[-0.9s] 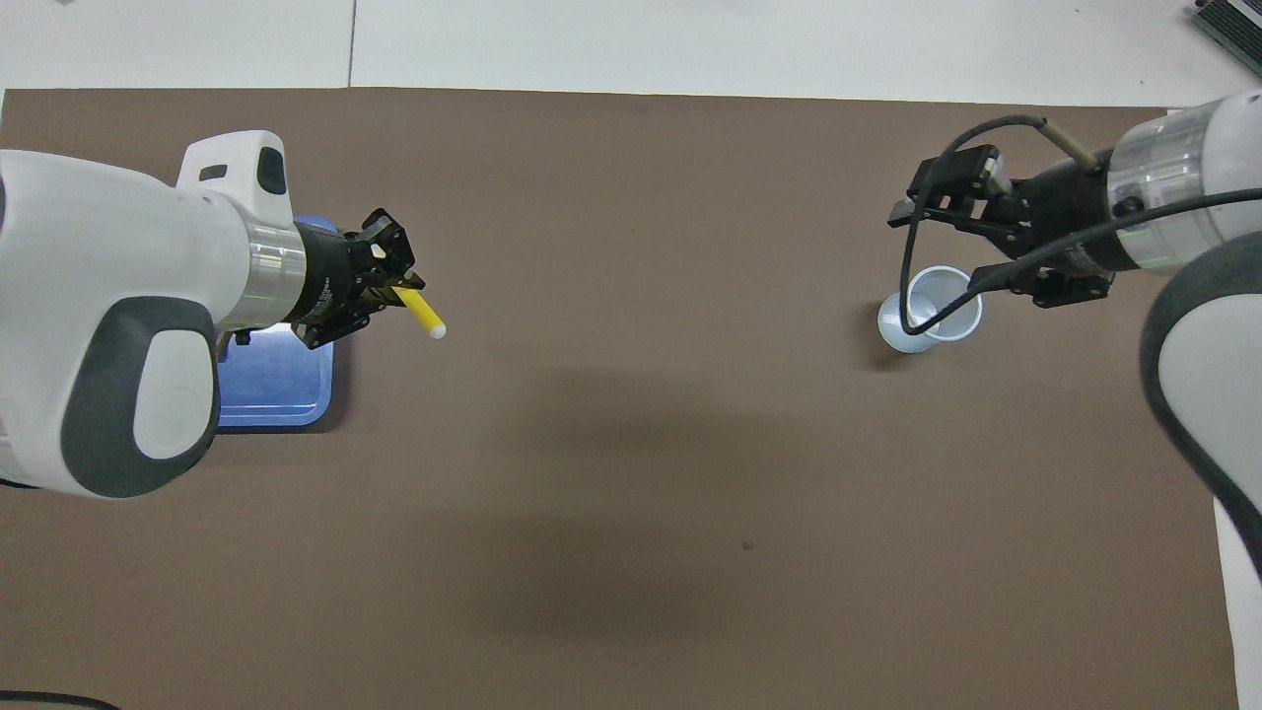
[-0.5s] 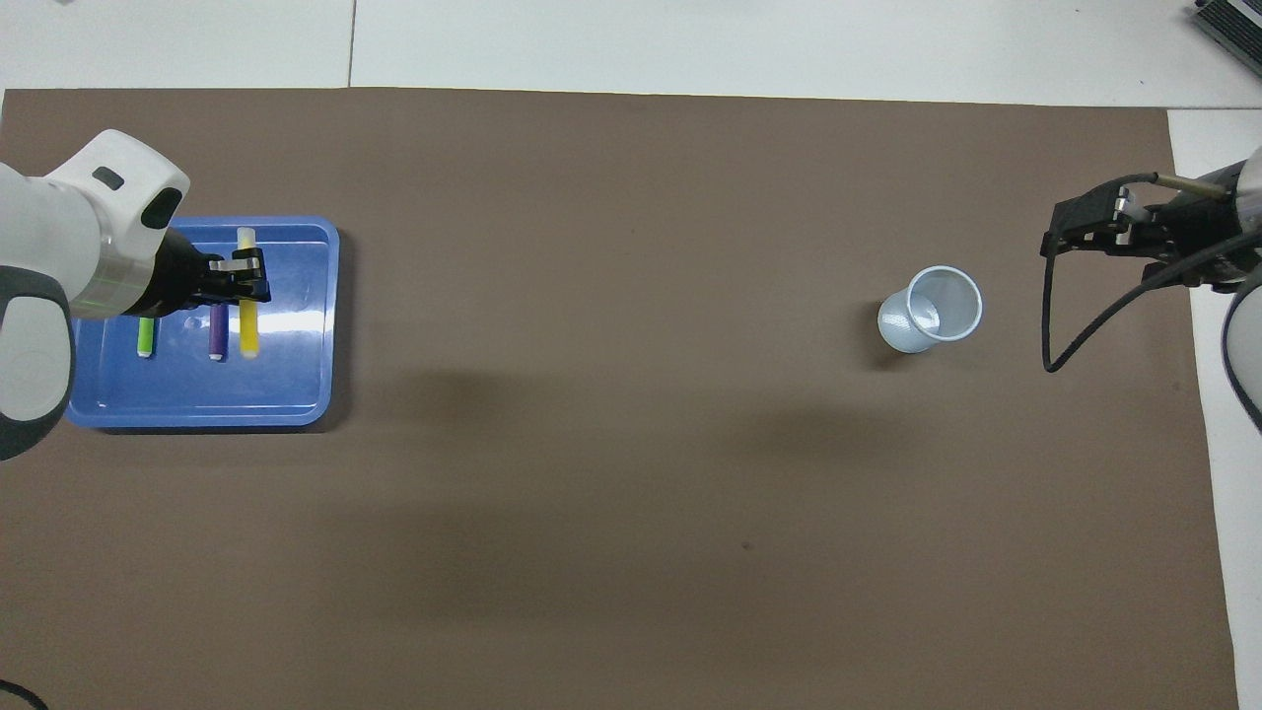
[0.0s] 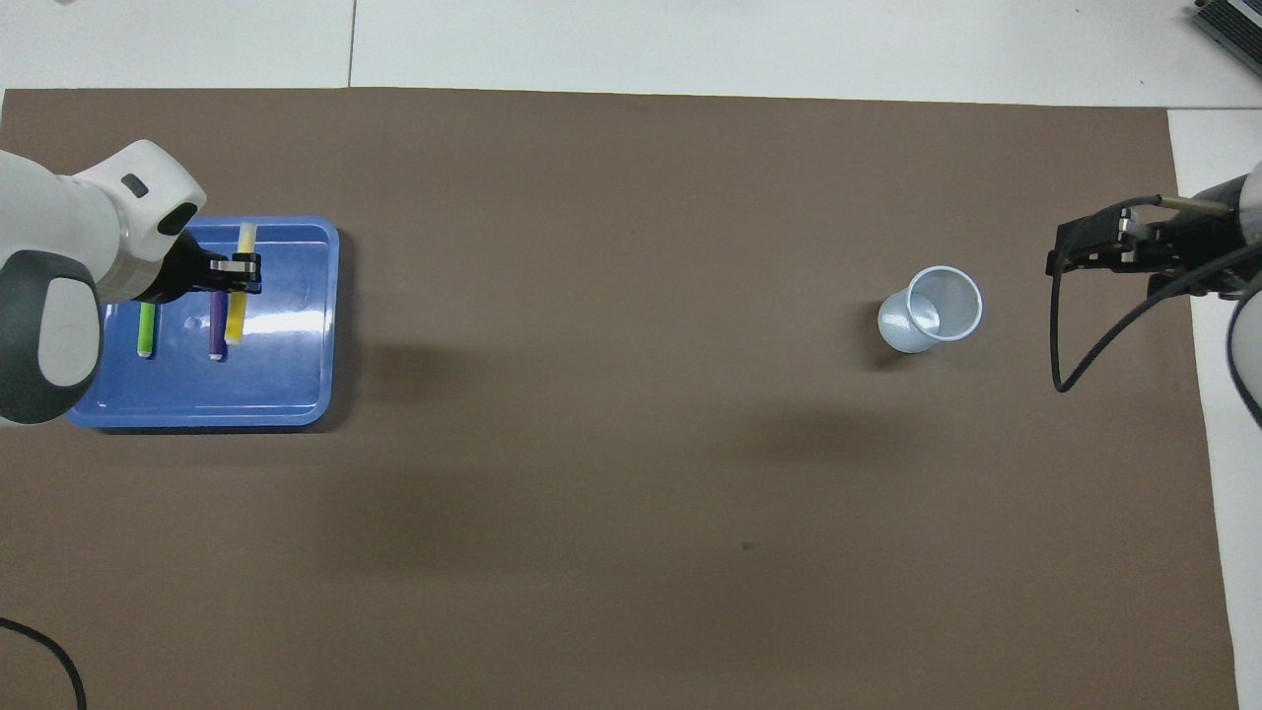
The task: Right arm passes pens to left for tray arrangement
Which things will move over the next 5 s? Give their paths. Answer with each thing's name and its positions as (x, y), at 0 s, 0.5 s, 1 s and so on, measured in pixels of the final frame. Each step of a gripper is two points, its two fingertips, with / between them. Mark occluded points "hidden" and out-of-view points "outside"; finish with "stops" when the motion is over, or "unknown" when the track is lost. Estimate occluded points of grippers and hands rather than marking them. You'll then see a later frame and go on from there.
yellow pen: (241, 284) (272, 289) (277, 295) stops
robot's left gripper: (253, 281)/(239, 281) (282, 286)/(269, 286) (288, 294)/(275, 293) (296, 294)/(267, 294) (254, 288)/(221, 287) (220, 288)/(178, 289) (185, 316)/(111, 320) (211, 324)/(110, 335) (223, 312)/(119, 326) (210, 301)/(106, 317) (218, 292)/(114, 307)
robot's right gripper: (1147, 289)/(1051, 271) (1143, 323)/(1047, 321) stops

